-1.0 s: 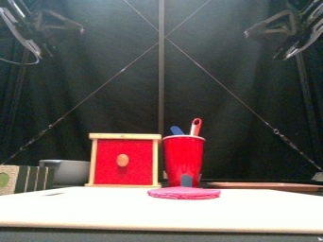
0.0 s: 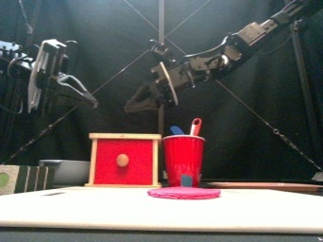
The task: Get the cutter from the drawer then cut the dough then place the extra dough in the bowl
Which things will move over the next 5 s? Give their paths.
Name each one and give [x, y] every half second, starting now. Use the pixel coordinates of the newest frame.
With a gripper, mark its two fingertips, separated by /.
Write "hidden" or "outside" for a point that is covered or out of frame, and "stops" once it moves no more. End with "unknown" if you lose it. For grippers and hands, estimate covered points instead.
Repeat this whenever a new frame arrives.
left gripper: [97, 104]/[95, 107] [104, 113]/[101, 117] [106, 124]/[101, 130] [116, 137]/[100, 156] [122, 145]/[105, 165] [128, 151]/[110, 171] [130, 154]/[114, 171] [130, 156]/[117, 170] [131, 158]/[120, 168] stops
right gripper: [124, 109]/[126, 111] [126, 134]/[128, 135] stops

